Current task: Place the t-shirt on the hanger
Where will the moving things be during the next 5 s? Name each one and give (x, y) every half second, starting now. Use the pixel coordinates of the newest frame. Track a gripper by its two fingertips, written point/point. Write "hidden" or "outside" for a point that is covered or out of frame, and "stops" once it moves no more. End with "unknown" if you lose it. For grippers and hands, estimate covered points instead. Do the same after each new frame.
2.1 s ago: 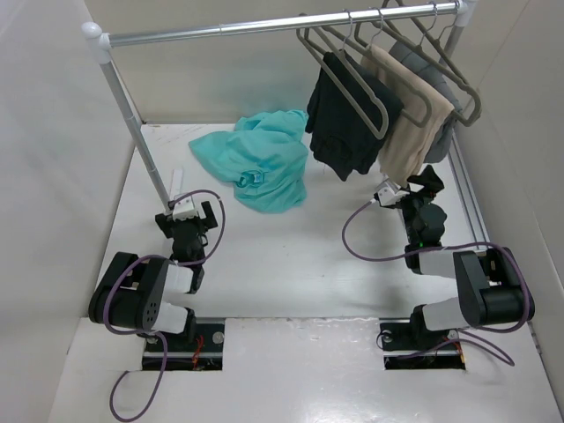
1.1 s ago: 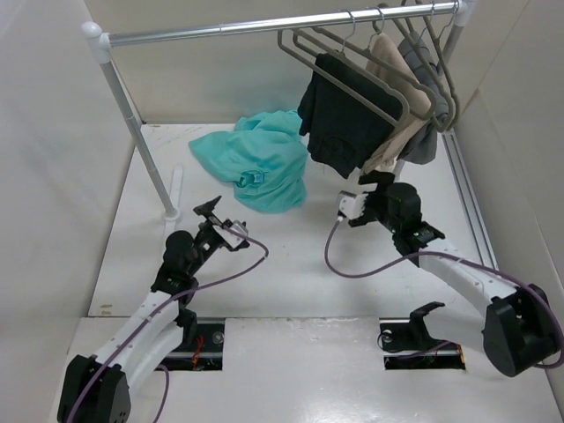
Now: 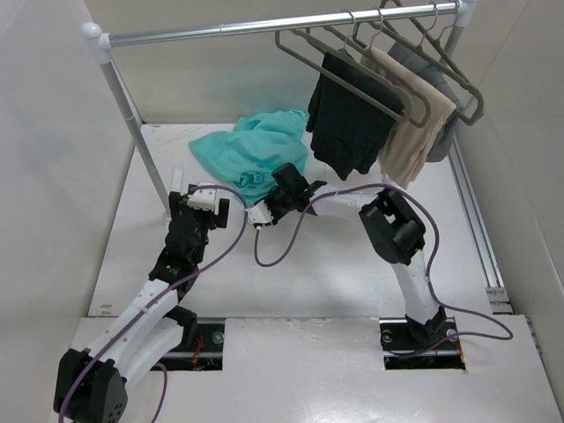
teal t-shirt: (258, 160) (266, 172) (273, 183) (276, 186) stops
grey-brown hanger: (343, 73) (344, 79) (344, 78) (342, 74) (342, 73) (342, 74) (341, 74) (342, 72) (329, 74) (305, 77) (288, 85)
robot's left gripper: (188, 194)/(220, 199) (212, 199)/(232, 207) (243, 199)/(260, 219) (240, 202)/(257, 219) (235, 199)/(253, 216) (234, 205)/(253, 223) (233, 207)/(252, 224) stops
robot's right gripper: (265, 211)/(262, 205) (302, 230)/(302, 230) (321, 237)/(308, 207) (286, 166)/(280, 127) (352, 46)/(376, 5) (355, 69)/(365, 47) (353, 85)/(360, 67) (353, 95)/(365, 69) (365, 93)/(369, 88) (349, 87)/(351, 83) (336, 96)/(338, 92)

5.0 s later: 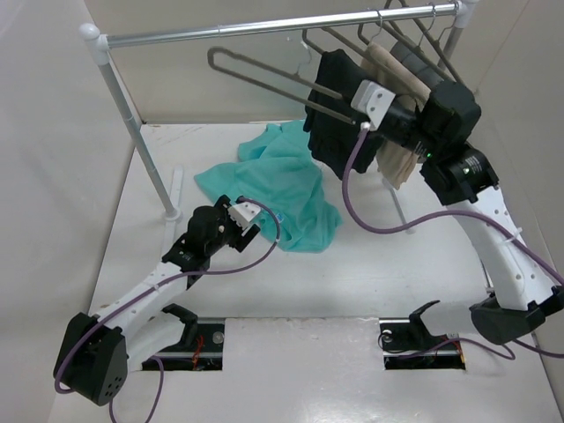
grey-brown hanger: (287, 85) (291, 157) (308, 185) (315, 182) (312, 185) (318, 197) (304, 207) (295, 213) (297, 211) (296, 213) (294, 206)
robot's left gripper: (234, 210)/(252, 228) (237, 217)/(251, 230) (247, 208)/(261, 220) (240, 213)/(254, 224) (247, 214)/(250, 216) (249, 207)/(251, 208) (256, 204)/(258, 205) (257, 203)/(258, 204) (254, 203)/(256, 204) (255, 203)/(257, 205) (265, 195)/(267, 197)
robot's right gripper: (336, 96)/(338, 92) (331, 169)/(332, 166) (348, 192)/(349, 189) (352, 189)/(354, 187) (350, 188)/(351, 185) (358, 199)/(358, 196) (342, 221)/(343, 218) (342, 219)/(342, 217) (350, 217)/(350, 215) (345, 224)/(345, 222) (332, 220)/(332, 219)

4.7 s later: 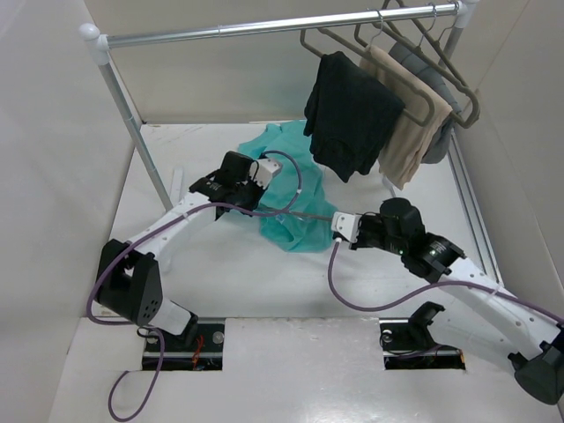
teal t-shirt: (283, 187) (283, 187) (284, 188) (287, 188) (285, 186) (274, 198) stops
grey-brown hanger: (294, 214) (293, 201) (295, 191) (301, 189) (295, 190) (286, 206) (284, 210) stops
robot's left gripper: (256, 205)/(258, 206) (267, 190)/(268, 192) (268, 192)/(269, 194) (273, 181)/(275, 182) (284, 186)/(285, 188) (276, 192)/(284, 208) (248, 188)/(258, 203) (242, 226)/(256, 251) (246, 233)/(248, 235) (237, 195)/(238, 197) (232, 183)/(245, 209)
robot's right gripper: (343, 223)/(343, 222) (330, 211)/(330, 210) (343, 206)/(343, 204) (352, 203)/(352, 202) (333, 200)/(333, 199) (320, 209)/(320, 207) stops

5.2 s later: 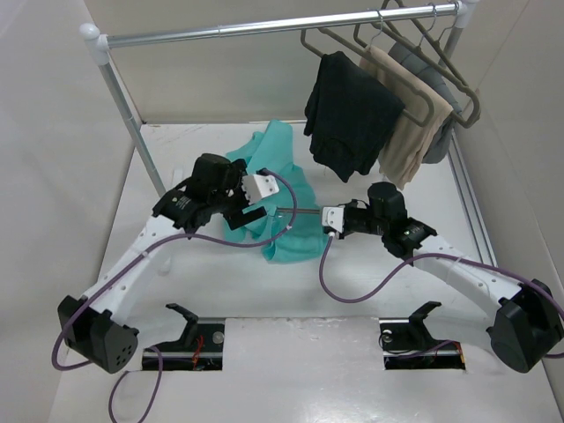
teal t-shirt: (272, 196) (273, 197) (273, 199) (275, 198) (270, 198) (267, 199) (265, 200) (264, 202) (257, 206) (260, 208) (263, 209)
grey-brown hanger: (285, 211) (285, 210) (285, 210) (285, 190) (276, 177) (274, 174) (274, 180) (274, 182) (275, 223) (282, 225) (287, 223)
robot's left gripper: (238, 182)/(251, 213) (257, 196)/(263, 226) (263, 218)/(263, 221) (259, 210)/(260, 213) (255, 207)/(258, 208) (256, 207)/(258, 209) (254, 212)/(257, 213) (254, 212)/(257, 214) (237, 242)/(237, 244) (232, 239)/(232, 242) (248, 234)/(248, 237)
robot's right gripper: (318, 213)/(318, 212) (319, 213)/(319, 212) (317, 212)/(317, 211) (322, 194)/(329, 170) (311, 213)/(320, 187) (268, 247)/(272, 226) (271, 247)/(278, 230) (276, 242)/(276, 242) (334, 216)/(334, 216) (341, 210)/(341, 210) (317, 209)/(317, 209)

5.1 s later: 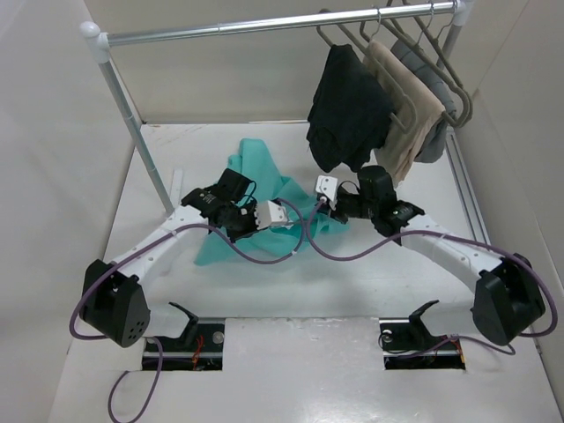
teal t-shirt: (264, 209) (264, 209) (265, 209) (271, 207) (274, 201) (275, 189) (250, 148) (236, 145) (235, 148) (233, 154) (232, 158)
grey-brown hanger: (288, 223) (287, 226) (288, 224) (294, 214) (287, 196) (267, 165) (249, 111) (236, 108) (239, 109) (238, 112) (232, 119)
robot's left gripper: (250, 233)/(251, 236) (251, 233)/(251, 236) (253, 233)/(254, 236) (245, 225)/(247, 230) (231, 178)/(247, 205) (186, 147)/(224, 168) (212, 192)/(239, 216) (239, 205)/(263, 226) (240, 223)/(241, 225) (231, 231)/(237, 260) (224, 171)/(255, 194)
robot's right gripper: (314, 209)/(314, 207) (308, 217)/(306, 201) (294, 232)/(291, 221) (306, 216)/(306, 216) (312, 204)/(313, 204) (283, 175)/(283, 175) (256, 132)/(256, 132) (239, 133)/(239, 133) (242, 136)/(242, 136) (243, 136)/(243, 136) (236, 141)/(236, 141)

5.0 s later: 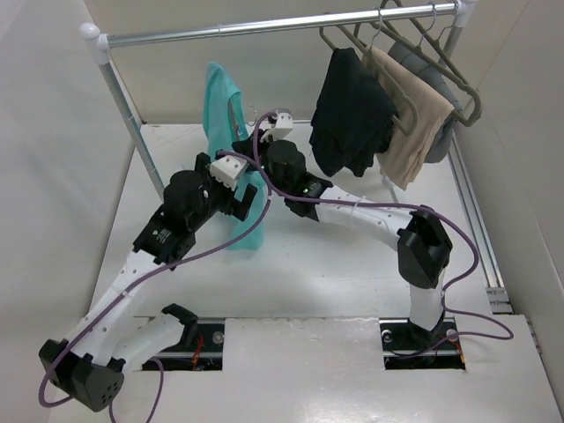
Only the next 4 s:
teal t-shirt: (232, 159) (233, 160) (237, 165) (239, 177) (220, 171) (189, 148) (181, 150) (182, 141) (179, 137)
grey-brown hanger: (232, 119) (236, 117) (239, 122) (231, 142) (199, 132) (154, 99) (155, 78) (157, 84) (158, 85)
robot's left gripper: (224, 171)/(256, 193) (218, 170)/(247, 190) (227, 184)/(231, 186) (215, 180)/(218, 181) (189, 171)/(193, 172) (139, 144)/(144, 145) (152, 117)/(157, 117) (137, 169)/(185, 177) (160, 234)/(193, 254)
robot's right gripper: (235, 142)/(235, 142) (231, 146)/(231, 146) (229, 146)/(235, 145) (234, 161)/(254, 139) (259, 170)/(276, 138) (259, 178)/(274, 147) (258, 175)/(273, 144) (264, 184)/(278, 151) (309, 219)/(323, 190)

